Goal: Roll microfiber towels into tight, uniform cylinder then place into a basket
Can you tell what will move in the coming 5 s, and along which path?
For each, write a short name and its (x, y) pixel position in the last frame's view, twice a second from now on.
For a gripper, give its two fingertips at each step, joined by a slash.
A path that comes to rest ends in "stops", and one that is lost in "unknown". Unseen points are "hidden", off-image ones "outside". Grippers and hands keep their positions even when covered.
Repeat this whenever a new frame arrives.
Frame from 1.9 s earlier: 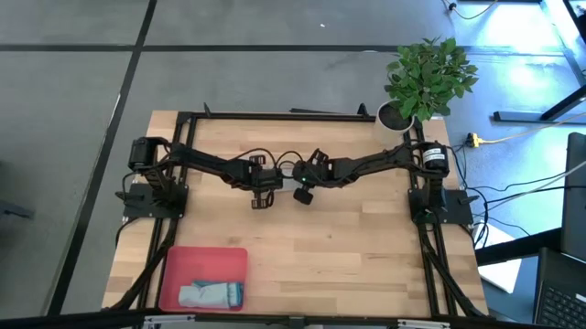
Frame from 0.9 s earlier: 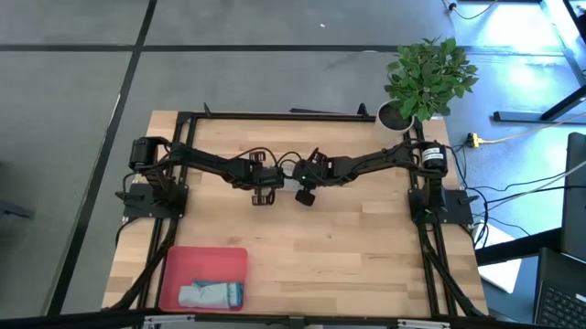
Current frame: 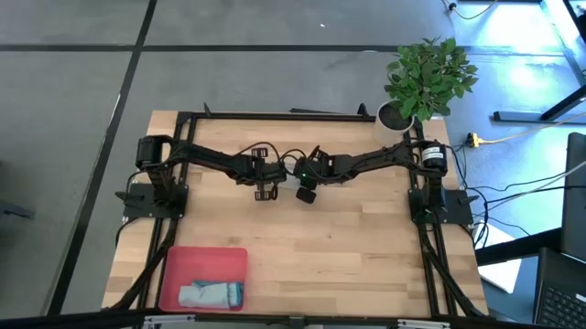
rolled light gray towel: (282, 175) (282, 176) (284, 184) (285, 192) (285, 208) (284, 219) (285, 222) stops
robot's left gripper: (268, 173)/(268, 173) (268, 174)/(268, 174) (268, 175)/(268, 175) (269, 183)/(269, 183) (265, 207)/(265, 207) (263, 218)/(263, 218) (264, 219)/(264, 219) (266, 220)/(266, 220) (267, 218)/(267, 221) (269, 208)/(267, 224) (276, 200)/(274, 224)
robot's right gripper: (302, 182)/(305, 176) (319, 184)/(322, 175) (342, 177)/(347, 168) (350, 167)/(356, 158) (350, 175)/(354, 165) (339, 199)/(339, 188) stops

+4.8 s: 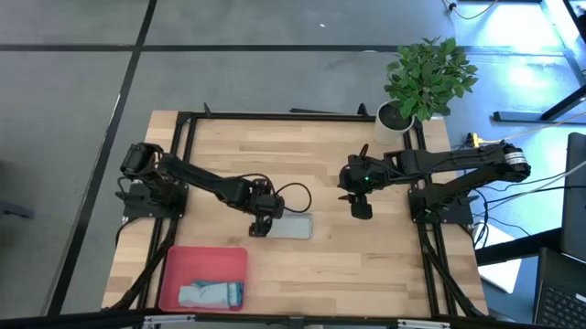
rolled light gray towel: (286, 225) (286, 225) (286, 225) (286, 225) (286, 225) (269, 233) (247, 243) (225, 253) (216, 269) stops
robot's left gripper: (269, 200)/(268, 223) (284, 210)/(282, 234) (284, 217)/(283, 240) (286, 214)/(284, 236) (287, 216)/(286, 231) (285, 223)/(284, 227) (268, 230)/(268, 232) (226, 253)/(225, 256) (209, 272)/(208, 275) (212, 274)/(212, 277) (214, 273)/(214, 276)
robot's right gripper: (339, 199)/(339, 188) (339, 199)/(339, 188) (339, 199)/(338, 188) (338, 199)/(338, 188) (338, 199)/(338, 188) (338, 199)/(338, 188) (337, 199)/(336, 188) (318, 198)/(317, 186) (287, 211)/(284, 199) (274, 231)/(269, 218) (274, 233)/(269, 220)

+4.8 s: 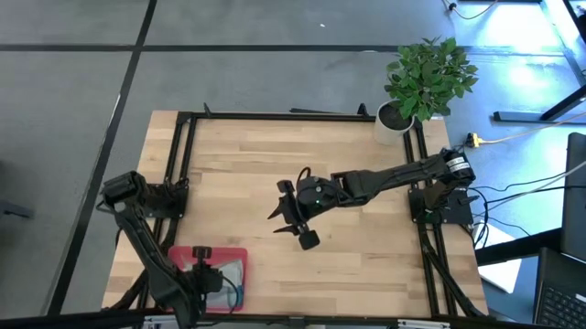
robot's left gripper: (214, 274)/(214, 276) (214, 273)/(214, 276) (214, 271)/(213, 277) (212, 260)/(212, 280) (214, 237)/(219, 256) (233, 215)/(234, 220) (233, 197)/(233, 197) (222, 189)/(222, 189) (222, 201)/(222, 201) (231, 204)/(231, 204) (232, 205)/(232, 205)
robot's right gripper: (274, 233)/(269, 220) (274, 233)/(269, 220) (274, 233)/(269, 220) (274, 233)/(269, 220) (274, 233)/(269, 220) (274, 233)/(269, 220) (273, 203)/(273, 200) (320, 194)/(320, 194) (363, 206)/(363, 206) (368, 214)/(368, 214) (367, 216)/(367, 216)

